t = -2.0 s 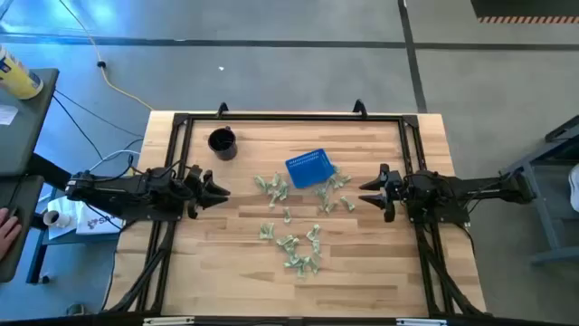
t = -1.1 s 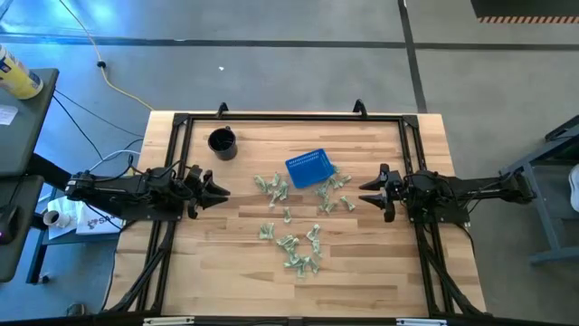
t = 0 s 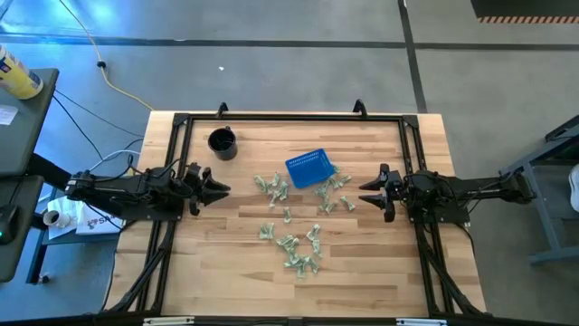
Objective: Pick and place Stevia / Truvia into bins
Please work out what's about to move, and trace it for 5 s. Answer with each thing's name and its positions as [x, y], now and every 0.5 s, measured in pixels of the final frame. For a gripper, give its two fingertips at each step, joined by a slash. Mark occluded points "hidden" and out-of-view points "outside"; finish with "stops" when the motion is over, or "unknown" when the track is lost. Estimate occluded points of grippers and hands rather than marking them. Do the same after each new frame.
green sweetener packet: [344, 180] [344, 180] [344, 180] [344, 180] [344, 180] [344, 180] [344, 180] [344, 180] [340, 179] [321, 177] [305, 176]
robot's left gripper: [230, 189]/[229, 194] [230, 181]/[228, 179] [216, 149]/[213, 145] [222, 150]/[218, 148] [226, 153]/[224, 153] [229, 157]/[228, 157] [223, 150]/[223, 149] [221, 148]/[222, 148] [223, 150]/[224, 150] [227, 155]/[227, 155] [228, 156]/[228, 156]
robot's right gripper: [359, 196]/[359, 188] [359, 196]/[359, 188] [366, 169]/[365, 164] [375, 141]/[375, 137] [345, 150]/[351, 147] [347, 169]/[353, 160] [347, 179]/[346, 169] [347, 186]/[347, 179] [348, 178]/[348, 178] [317, 164]/[317, 164] [331, 163]/[336, 152]

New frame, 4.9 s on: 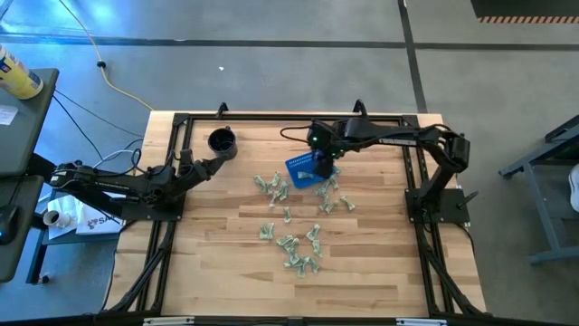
green sweetener packet: [335, 170] [334, 170] [333, 169] [333, 168] [333, 168] [333, 167] [323, 167] [306, 167] hidden hidden [303, 168]
robot's right gripper: [322, 160]/[326, 151] [341, 170]/[343, 162] [331, 170]/[334, 164] [339, 165]/[341, 159] [332, 168]/[334, 162] [338, 165]/[338, 165] [316, 156]/[316, 156] [310, 162]/[313, 155] [300, 159]/[303, 153] [304, 169]/[305, 168] [317, 170]/[318, 165]

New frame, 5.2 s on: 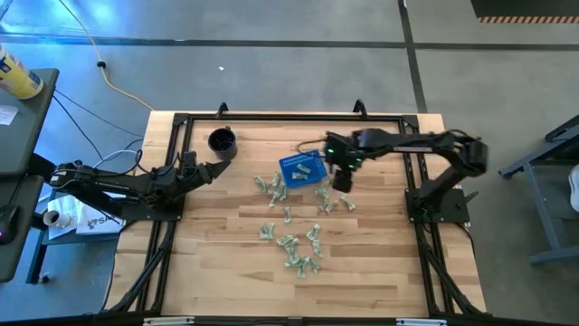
green sweetener packet: [347, 204] [347, 204] [347, 204] [347, 202] [339, 191] [309, 166] hidden [308, 174] stops
green sweetener packet: [333, 182] [333, 182] [333, 182] [333, 182] [333, 182] [333, 182] [333, 182] [333, 182] [332, 183] [328, 182] [313, 173]
robot's right gripper: [338, 178]/[341, 170] [345, 203]/[350, 194] [345, 203]/[350, 195] [346, 205]/[351, 197] [338, 196]/[339, 196] [306, 169]/[307, 169] [313, 160]/[318, 150] [336, 187]/[339, 176] [333, 185]/[340, 177] [335, 187]/[336, 186] [312, 163]/[312, 163]

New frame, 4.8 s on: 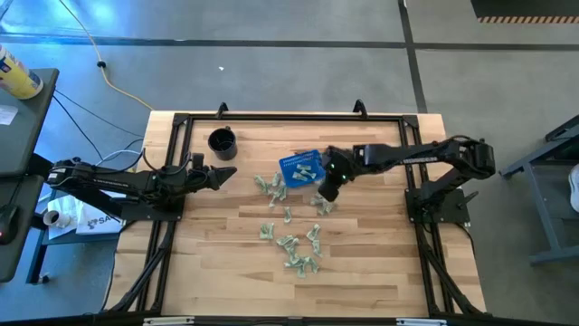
green sweetener packet: [322, 181] [300, 160] [301, 169] stops
green sweetener packet: [327, 207] [327, 207] [327, 207] [327, 207] [327, 207] [327, 207] [326, 204] [301, 162] [303, 164] stops
robot's left gripper: [235, 168]/[237, 169] [235, 168]/[237, 170] [236, 172]/[238, 174] [237, 177]/[239, 179] [237, 177]/[239, 179] [237, 177]/[239, 178] [237, 174]/[239, 176] [236, 175]/[238, 176] [238, 174]/[239, 176] [242, 187]/[244, 187] [247, 213]/[252, 215]
robot's right gripper: [325, 180]/[325, 180] [305, 159]/[305, 159] [310, 163]/[316, 156] [337, 198]/[338, 185] [333, 214]/[332, 202] [334, 213]/[334, 203] [337, 208]/[337, 207] [304, 164]/[305, 163] [306, 169]/[309, 159] [340, 196]/[344, 186] [348, 204]/[352, 195]

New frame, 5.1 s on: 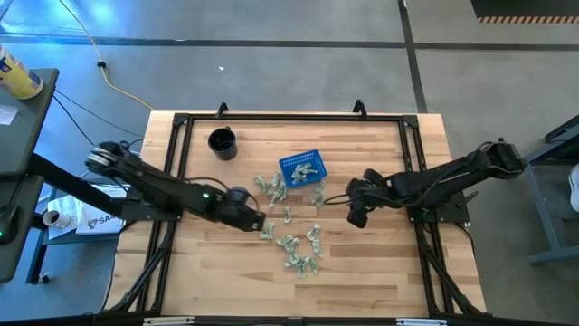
green sweetener packet: [266, 234] [266, 234] [265, 232] hidden [292, 165] stops
green sweetener packet: [313, 233] [313, 233] [313, 233] [313, 233] [313, 233] [313, 233] [313, 233] [313, 233] [301, 206] [300, 166] [300, 168]
robot's left gripper: [251, 220]/[259, 221] [254, 226]/[266, 228] [260, 224]/[262, 224] [265, 192]/[266, 192] [289, 154]/[291, 156] [283, 165]/[289, 172] [268, 199]/[274, 205] [264, 211]/[270, 217] [262, 205]/[268, 210] [257, 192]/[263, 197] [255, 206]/[256, 215]
robot's right gripper: [347, 204]/[351, 195] [346, 202]/[349, 192] [344, 200]/[349, 191] [342, 197]/[347, 188] [342, 195]/[348, 187] [342, 207]/[345, 197] [325, 233]/[322, 223] [320, 236]/[314, 227] [309, 214]/[309, 213] [306, 170]/[307, 168] [311, 181]/[313, 169]

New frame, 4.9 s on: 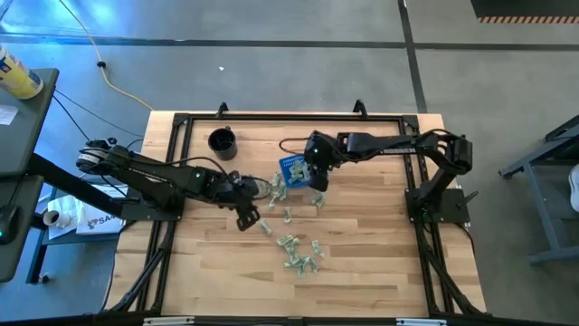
green sweetener packet: [266, 227] [266, 227] hidden hidden hidden hidden hidden hidden hidden [301, 169] [301, 169]
robot's left gripper: [255, 200]/[257, 208] [264, 217]/[262, 226] [267, 221]/[264, 229] [269, 216]/[266, 226] [272, 215]/[265, 232] [268, 223]/[263, 231] [267, 215]/[266, 217] [297, 156]/[297, 160] [270, 171]/[270, 183] [266, 174]/[263, 184] [264, 180]/[260, 188]
robot's right gripper: [309, 175]/[311, 165] [324, 186]/[325, 171] [347, 193]/[353, 179] [350, 196]/[356, 182] [350, 195]/[356, 182] [350, 196]/[356, 182] [350, 195]/[356, 181] [354, 202]/[360, 189] [355, 206]/[362, 192] [353, 200]/[360, 186] [353, 199]/[360, 186]

